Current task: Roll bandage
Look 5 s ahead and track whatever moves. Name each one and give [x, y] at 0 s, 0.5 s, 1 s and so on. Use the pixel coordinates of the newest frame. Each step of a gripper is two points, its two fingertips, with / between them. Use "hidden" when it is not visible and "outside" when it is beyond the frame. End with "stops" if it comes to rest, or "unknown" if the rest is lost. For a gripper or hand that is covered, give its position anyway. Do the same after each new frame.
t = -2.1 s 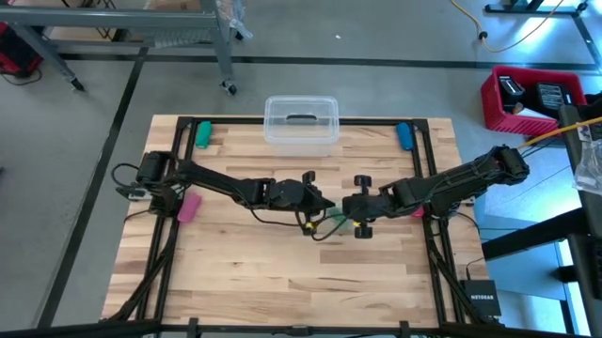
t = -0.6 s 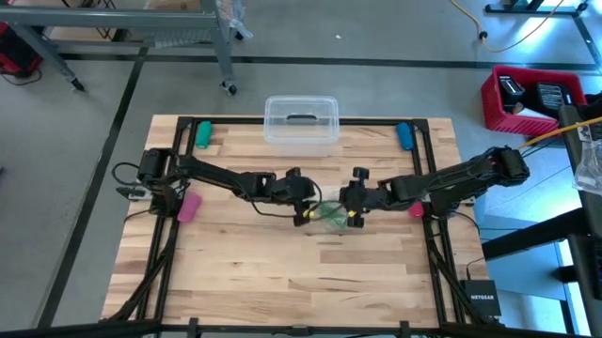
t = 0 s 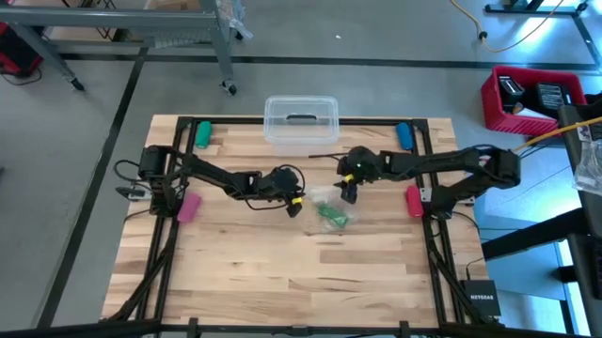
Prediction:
green bandage roll: [332, 216] [332, 230] [333, 230] [334, 231] [334, 231] [335, 231] [336, 230] [335, 230] [335, 229] [337, 233] [338, 234]
clear zip bag: [332, 209] [330, 223] [329, 223] [330, 225] [330, 225] [331, 226] [333, 226] [334, 226] [336, 226] [341, 229] [342, 230]
robot's left gripper: [302, 190]/[304, 195] [295, 200]/[298, 205] [295, 218]/[297, 223] [303, 225]/[306, 227] [303, 229]/[307, 231] [302, 225]/[306, 227] [309, 218]/[312, 221] [311, 212]/[314, 214] [315, 211]/[319, 214] [325, 207]/[328, 209] [326, 208]/[329, 212]
robot's right gripper: [336, 186]/[339, 175] [327, 208]/[328, 196] [337, 203]/[338, 190] [345, 206]/[347, 194] [344, 209]/[345, 197] [342, 209]/[344, 197] [340, 209]/[342, 197] [342, 212]/[345, 201] stops

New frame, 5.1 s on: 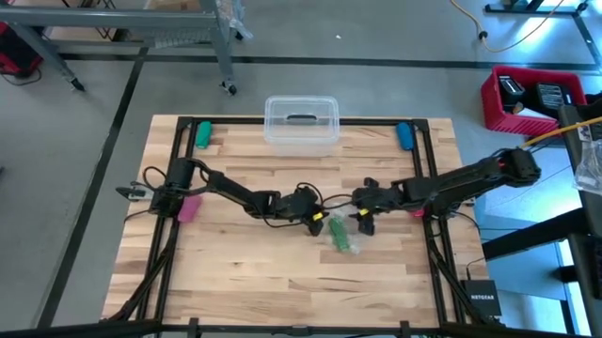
green bandage roll: [339, 234] [339, 233] [343, 228] [341, 210] [338, 199] stops
clear zip bag: [342, 230] [342, 230] [343, 222] [342, 205] [339, 196] stops
robot's left gripper: [325, 208]/[328, 212] [325, 211]/[328, 216] [326, 209]/[328, 215] [314, 190]/[317, 196] [312, 188]/[314, 194] [316, 188]/[317, 194] [319, 187]/[320, 194] [319, 189]/[319, 191] [320, 188]/[320, 189] [320, 191]/[320, 191] [320, 195]/[320, 195]
robot's right gripper: [347, 215]/[349, 203] [353, 220]/[356, 210] [353, 209]/[353, 209] [348, 189]/[348, 189] [350, 190]/[350, 190] [349, 191]/[349, 191] [349, 191]/[349, 191] [349, 191]/[349, 191] [349, 191]/[349, 191] [349, 201]/[350, 190] [324, 200]/[323, 192]

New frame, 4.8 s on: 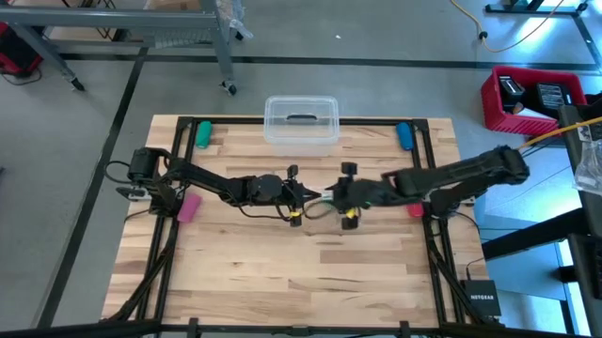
robot's right gripper: [328, 201]/[328, 190] [322, 199]/[322, 192] [324, 196]/[324, 194] [333, 193]/[333, 190] [328, 194]/[327, 192] [328, 194]/[328, 192] [328, 194]/[328, 192] [337, 193]/[337, 190] [354, 189]/[354, 187] [360, 189]/[360, 187] [355, 191]/[355, 189]

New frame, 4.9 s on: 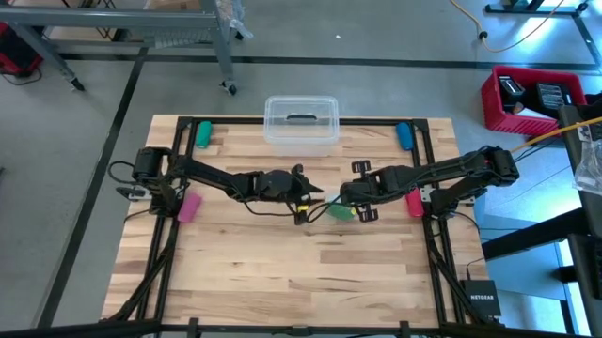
robot's left gripper: [322, 191]/[323, 198] [327, 189]/[329, 200] [331, 196]/[331, 197] [327, 202]/[327, 202] [321, 200]/[321, 200] [326, 193]/[327, 197] [334, 193]/[335, 203] [334, 191]/[335, 192] [328, 183]/[328, 183] [324, 181]/[326, 185] [295, 180]/[298, 189]
robot's right gripper: [355, 191]/[355, 189] [352, 191]/[352, 189] [350, 191]/[350, 189] [361, 193]/[360, 190] [366, 193]/[366, 191] [364, 194]/[364, 191] [363, 194]/[363, 191] [362, 194]/[362, 191] [367, 193]/[367, 191] [367, 196]/[368, 191] [349, 198]/[351, 183]

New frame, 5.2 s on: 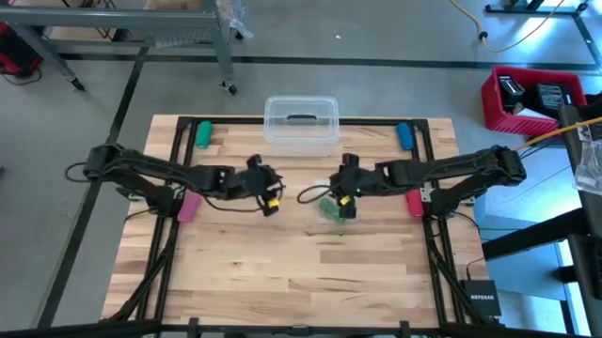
clear lid with black handle: [301, 118] [301, 118] [301, 118] [301, 118] [305, 120] [330, 124] [355, 128] [378, 133] [389, 147] [374, 160] [369, 164]
robot's left gripper: [283, 177]/[286, 185] [276, 164]/[279, 171] [274, 165]/[277, 172] [273, 166]/[276, 173] stops
robot's right gripper: [332, 195]/[334, 180] [316, 147]/[320, 133] [304, 120]/[307, 107] [302, 123]/[304, 113] [302, 119]/[302, 117] [303, 114]/[303, 112] [334, 111]/[335, 108] [374, 128]/[375, 126] [388, 142]/[390, 140] [369, 156]/[370, 154] [363, 153]/[366, 150]

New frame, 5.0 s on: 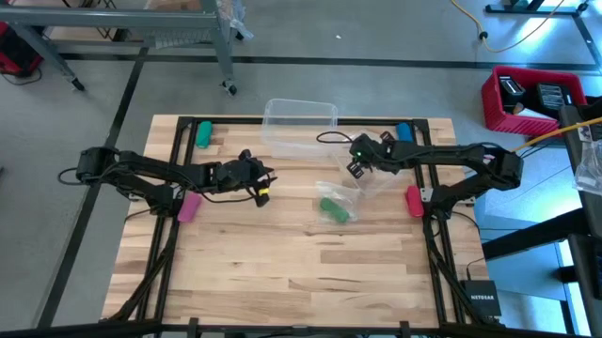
green bandage roll: [334, 209] [331, 211] [328, 214] [325, 217] [325, 216] [323, 212] [317, 208] [314, 210] stops
clear zip bag: [338, 203] [336, 205] [334, 207] [332, 210] [332, 210] [330, 207] [322, 201] [314, 204] stops
clear lid with black handle: [369, 164] [366, 168] [364, 172] [363, 173] [362, 173] [362, 172] [360, 172] [360, 179] stops
robot's left gripper: [273, 170]/[276, 177] [274, 173]/[276, 180] [275, 181]/[278, 188] [276, 196]/[278, 203] [276, 196]/[278, 203] [276, 193]/[278, 200] [278, 192]/[281, 199] [284, 184]/[287, 189] [287, 187]/[290, 192] [293, 196]/[294, 202] [294, 194]/[295, 200]
robot's right gripper: [363, 153]/[366, 150] [357, 180]/[363, 169] [343, 217]/[343, 204] [350, 220]/[348, 206] [351, 216]/[350, 202] [347, 204]/[348, 195] [337, 197]/[337, 197] [327, 194]/[327, 193] stops

